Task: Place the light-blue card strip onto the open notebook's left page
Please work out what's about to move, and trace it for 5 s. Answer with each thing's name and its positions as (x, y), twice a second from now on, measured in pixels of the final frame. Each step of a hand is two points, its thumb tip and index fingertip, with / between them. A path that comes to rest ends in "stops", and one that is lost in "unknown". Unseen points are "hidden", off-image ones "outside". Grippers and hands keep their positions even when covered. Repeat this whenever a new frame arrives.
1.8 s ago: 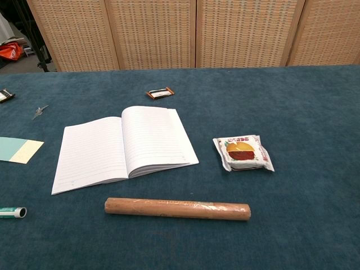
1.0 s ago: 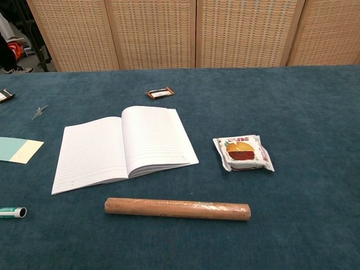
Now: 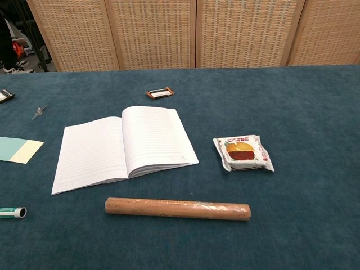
silver five-fingered robot hand: outside outside outside (0, 147)/(1, 124) (0, 150)/(5, 127) (0, 154)/(10, 131) (0, 157)/(17, 134) (0, 158)/(21, 134) (0, 159)/(23, 136) (0, 160)/(23, 138) (0, 160)/(21, 139)

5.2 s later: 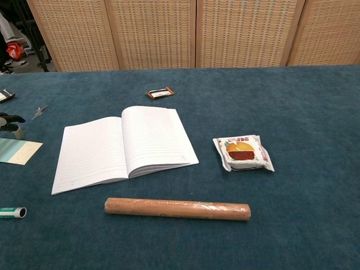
light-blue card strip with cream ends: (0, 150) (0, 149) (0, 134) (26, 117) (57, 121) (77, 134) (90, 137) (97, 142) (103, 147) (106, 150) (106, 151)
silver five-fingered robot hand: (0, 160)/(21, 140) (0, 159)/(21, 140) (0, 145)/(23, 125) (22, 130)/(52, 111) (48, 135)/(83, 118) (66, 146)/(102, 131) (77, 146)/(112, 133) (82, 148)/(118, 138) (88, 151)/(123, 145) (91, 152)/(125, 146) (90, 154)/(125, 148)

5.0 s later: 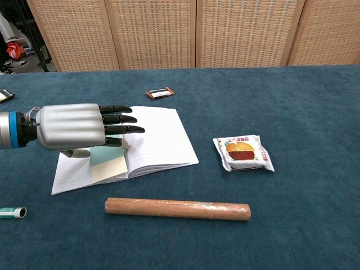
silver five-fingered robot hand: (90, 154)/(125, 148) (86, 150)/(132, 138) (78, 147)/(126, 116) (58, 161)/(101, 123) (53, 165)/(94, 130) (56, 167)/(96, 134) (62, 170)/(100, 138) (67, 174)/(105, 143) (69, 177)/(107, 144) (70, 176)/(108, 144) (72, 171)/(111, 138)

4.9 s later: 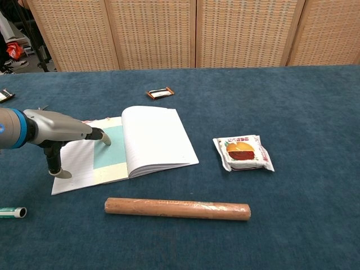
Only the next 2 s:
silver five-fingered robot hand: (71, 176)/(110, 144) (74, 150)/(114, 115) (29, 105)/(60, 53) outside outside

